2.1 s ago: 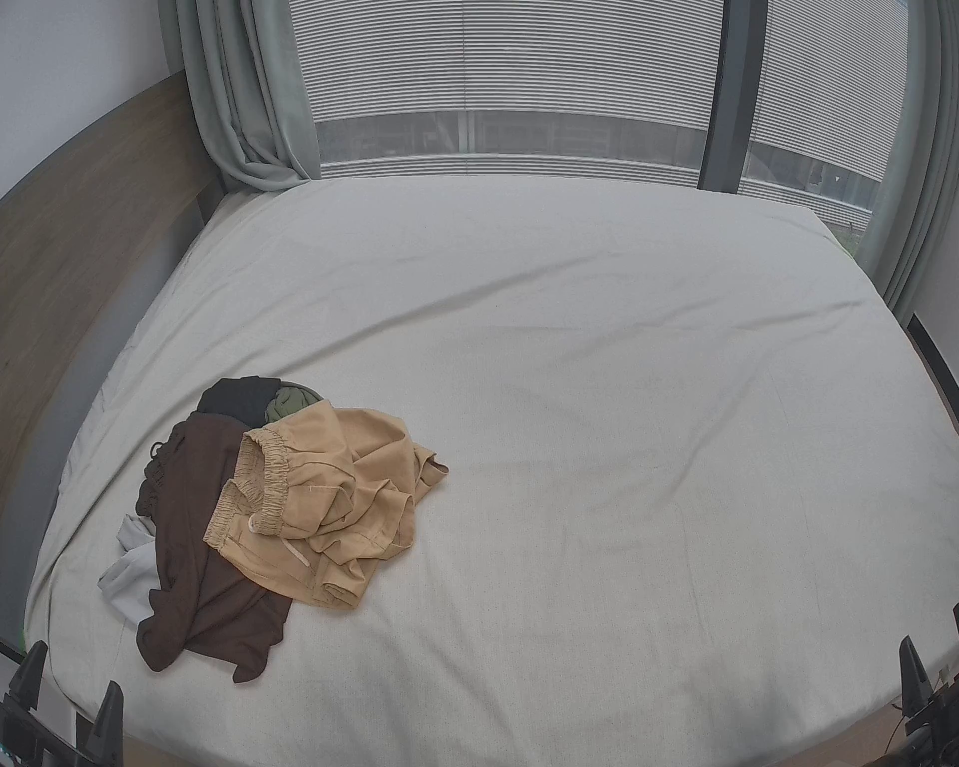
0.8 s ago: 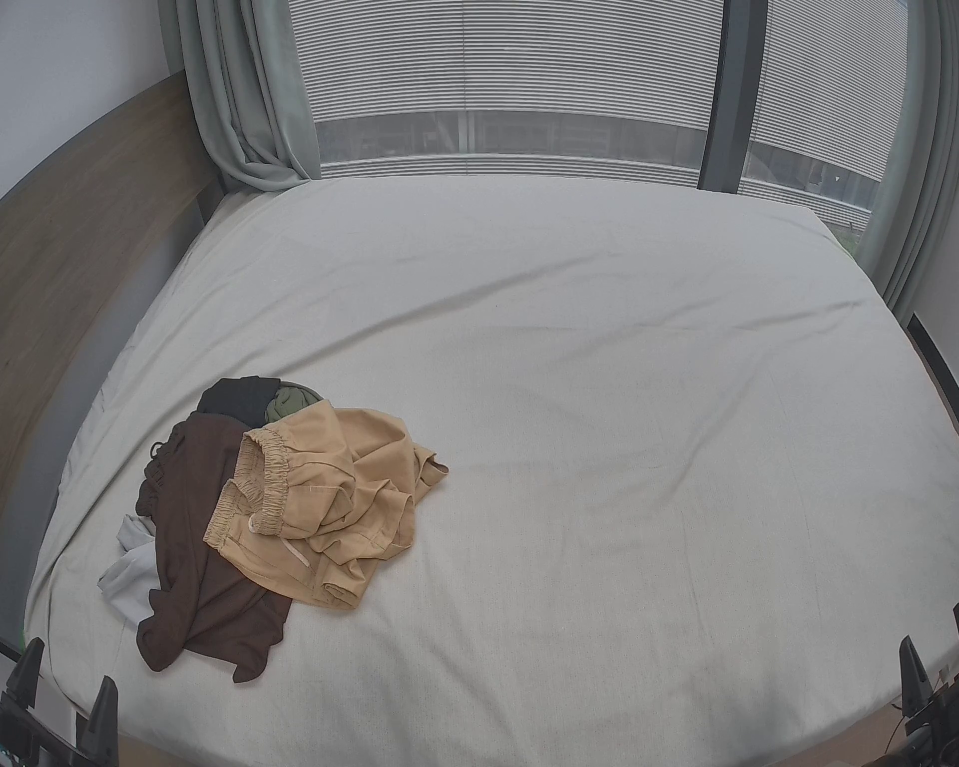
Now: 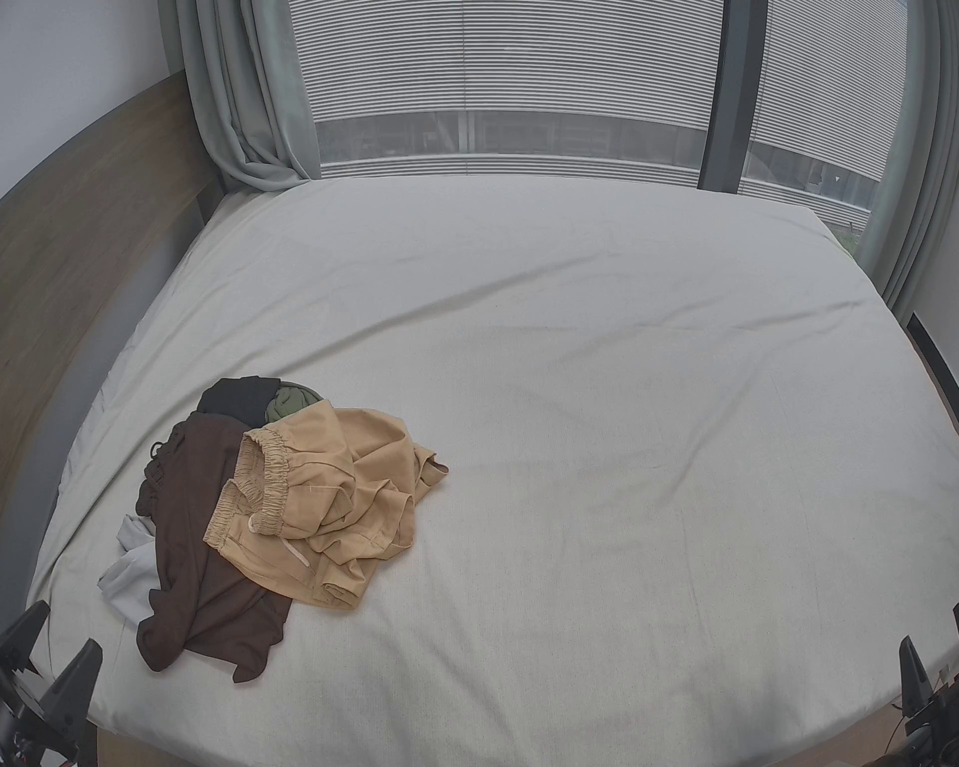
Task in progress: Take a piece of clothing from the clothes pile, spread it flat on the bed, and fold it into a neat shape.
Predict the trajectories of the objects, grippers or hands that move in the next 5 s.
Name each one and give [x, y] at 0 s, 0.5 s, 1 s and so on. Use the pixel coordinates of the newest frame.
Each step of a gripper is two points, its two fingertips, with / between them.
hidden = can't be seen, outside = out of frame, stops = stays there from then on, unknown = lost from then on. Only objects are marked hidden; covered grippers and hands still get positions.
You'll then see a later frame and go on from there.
robot's left gripper: [45, 603]/[92, 643] [61, 550]/[108, 580] [113, 491]/[166, 501] [165, 486]/[219, 477] [202, 465]/[256, 450] [227, 461]/[280, 445] [247, 470]/[297, 455] [261, 465]/[307, 449] [278, 470]/[321, 456] [286, 474]/[321, 463] [306, 472]/[308, 471]

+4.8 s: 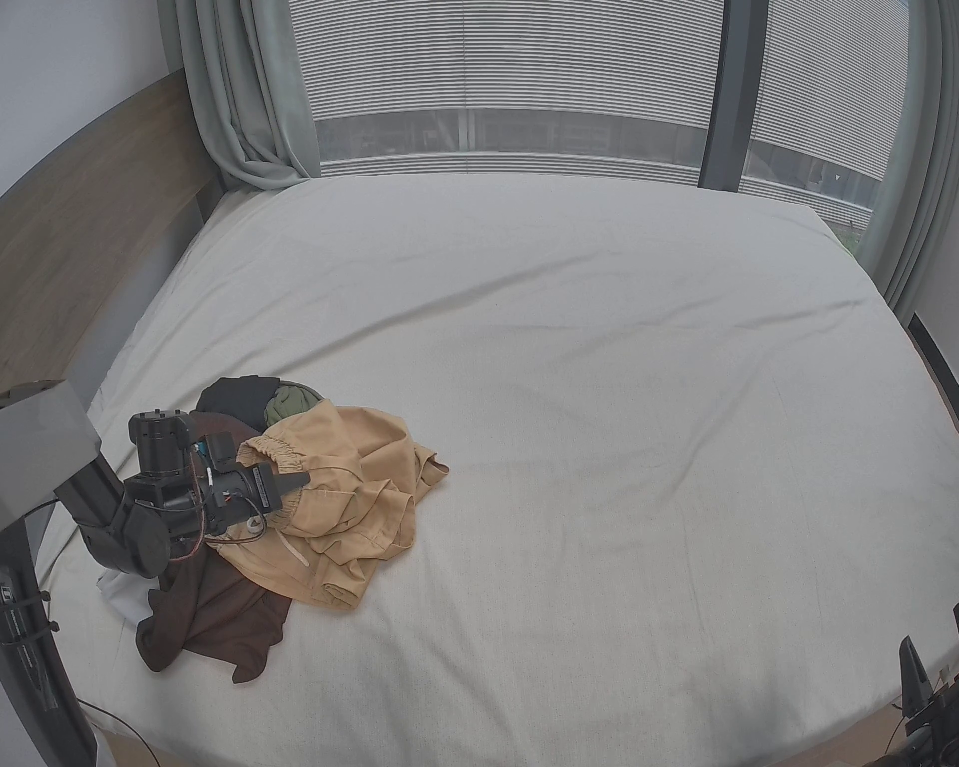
tan drawstring shorts: [327, 502] [325, 498] [324, 494] [322, 490] [334, 482] [346, 474] [386, 461] [447, 458] [492, 460] [526, 470] [560, 494]
robot's left gripper: [303, 476]/[306, 475] [298, 442]/[300, 440] [285, 440]/[287, 438] [270, 389]/[270, 385] [286, 342]/[285, 338] [292, 308]/[290, 302] [336, 273]/[334, 266] [407, 255]/[405, 247] [480, 248]/[479, 240] [548, 234]/[546, 225] [654, 265]/[653, 256]

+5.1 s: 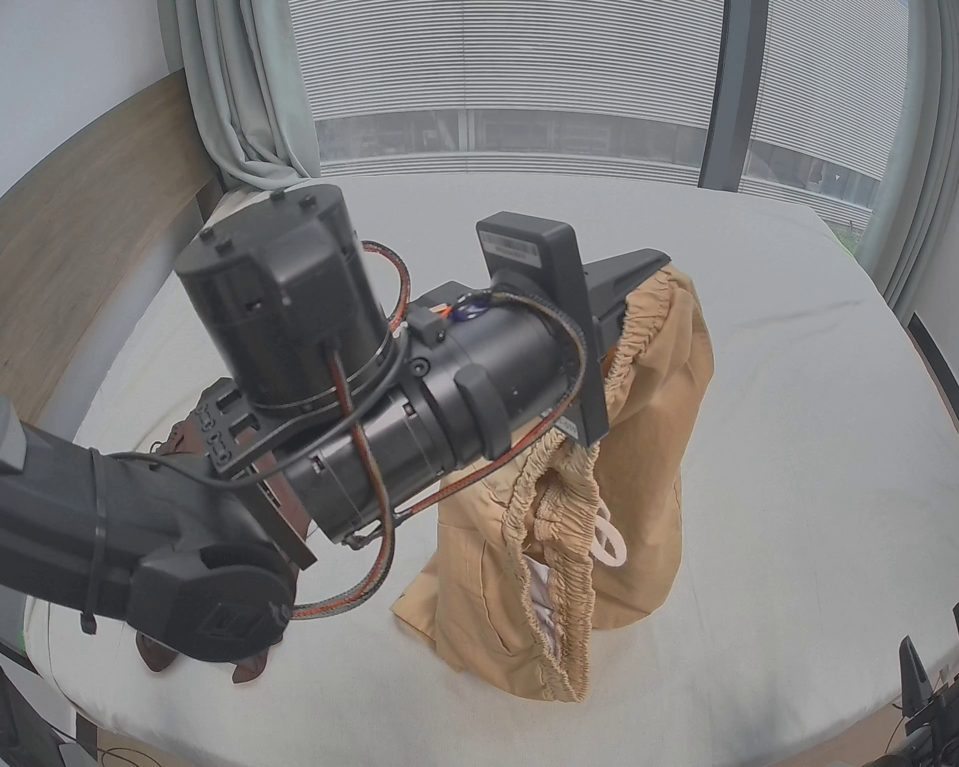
tan drawstring shorts: [566, 499] [594, 499] [623, 500] [579, 506] [502, 513] [461, 521] [445, 532] [445, 537] [445, 543] stops
robot's left gripper: [664, 263]/[663, 254] [750, 256]/[750, 247] [705, 295]/[705, 286] [589, 288]/[589, 280] [439, 302]/[438, 296] [359, 334]/[358, 329] [329, 374]/[329, 370] [335, 429]/[336, 426] stops
robot's right gripper: [910, 634]/[958, 603] [910, 634]/[958, 603] [910, 634]/[958, 603] [910, 634]/[958, 603] [910, 634]/[958, 603] [910, 634]/[958, 603] [910, 634]/[958, 603] [910, 634]/[958, 603] [911, 633]/[958, 602] outside [903, 466]/[918, 442]

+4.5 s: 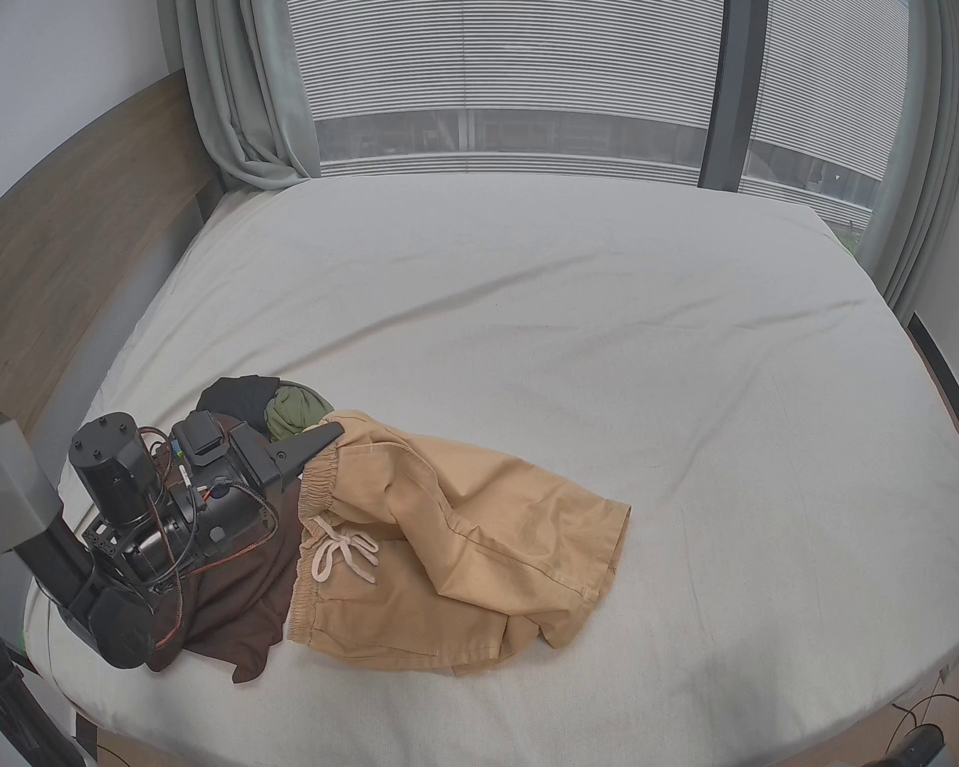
robot's left gripper: [337, 430]/[338, 427] [338, 429]/[338, 426] [337, 426]/[338, 424] [336, 423]/[336, 421] [332, 425]/[333, 422] [329, 427]/[330, 424] [327, 425]/[328, 423] [324, 424]/[324, 421] [322, 421]/[323, 418] [321, 417]/[321, 414] [318, 411]/[319, 408]
robot's right gripper: outside [903, 466]/[918, 442] [792, 413]/[818, 413] [709, 470]/[749, 471] [657, 504]/[701, 506] [620, 529]/[663, 537] [597, 563]/[639, 570] [575, 584]/[619, 591] [552, 594]/[597, 599] [535, 576]/[577, 587] [537, 558]/[578, 573]

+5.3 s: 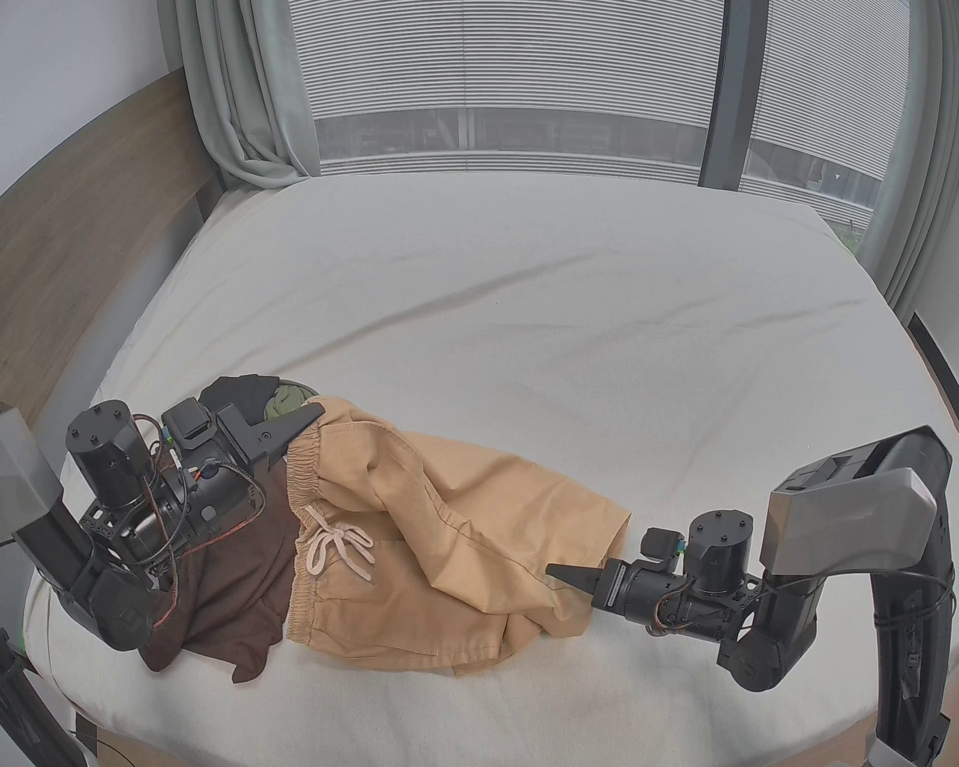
tan drawstring shorts: [441, 542] [446, 541] [447, 543] [447, 545] [447, 545] [451, 543] [462, 540] [473, 537] [481, 531] [485, 523] [494, 514]
robot's left gripper: [318, 410]/[319, 407] [321, 416]/[322, 413] [326, 427]/[327, 424] [327, 426]/[327, 424] [326, 426]/[327, 423] [328, 428]/[329, 426] [338, 431]/[339, 429] [343, 437]/[344, 435] [334, 430]/[335, 428] [322, 419]/[323, 417] [320, 414]/[321, 412]
robot's right gripper: [549, 564]/[569, 572] [599, 528]/[601, 529] [611, 509]/[612, 511] [539, 548]/[572, 569] [545, 558]/[563, 567] [573, 547]/[574, 548] [634, 499]/[635, 500] [662, 472]/[663, 473] [699, 445]/[700, 446] [721, 429]/[721, 431] [739, 415]/[739, 416]

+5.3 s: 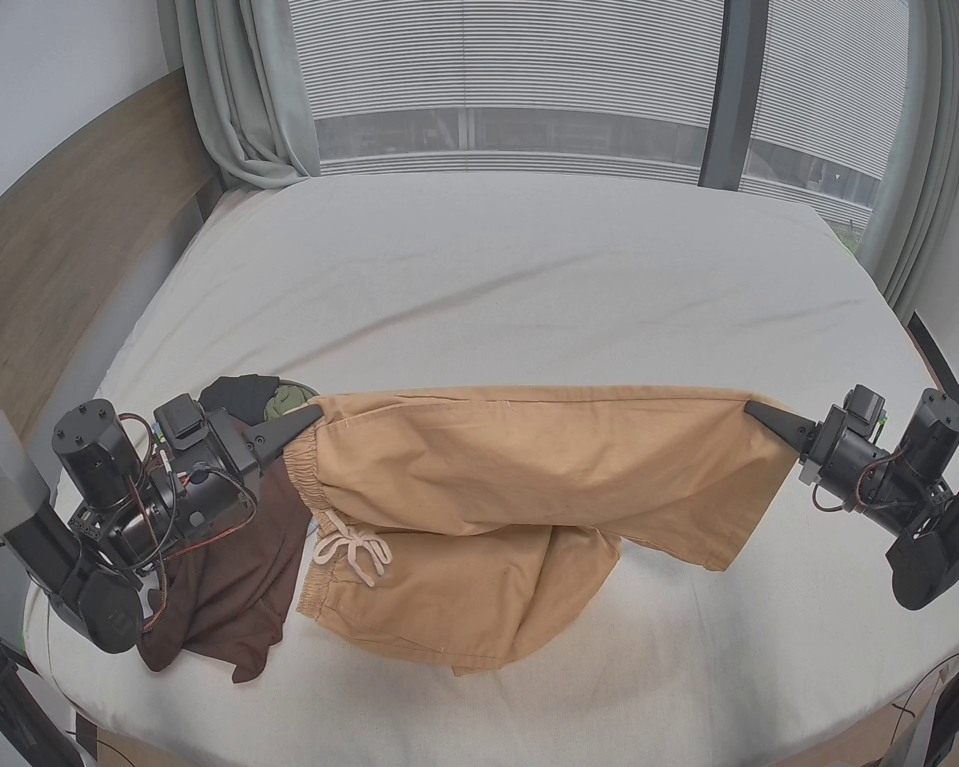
tan drawstring shorts: [503, 508] [506, 503] [502, 496] [497, 485] [491, 478] [486, 474] [482, 475] [470, 490] [462, 505] stops
robot's left gripper: [316, 412]/[317, 410] [311, 411]/[312, 409] [302, 386]/[303, 383] [305, 364]/[306, 362] [315, 352]/[316, 349] [321, 342]/[322, 340] [319, 345]/[320, 343] [322, 348]/[327, 335] [321, 379]/[340, 337] [305, 414]/[336, 378] [290, 421]/[328, 393]
robot's right gripper: [752, 401]/[752, 402] [763, 390]/[763, 392] [746, 384]/[747, 386] [720, 374]/[721, 375] [705, 360]/[705, 361] [689, 347]/[690, 348] [680, 350]/[680, 351] [672, 341]/[679, 352] [663, 381]/[682, 399] [639, 501]/[670, 496] [622, 557]/[658, 533]

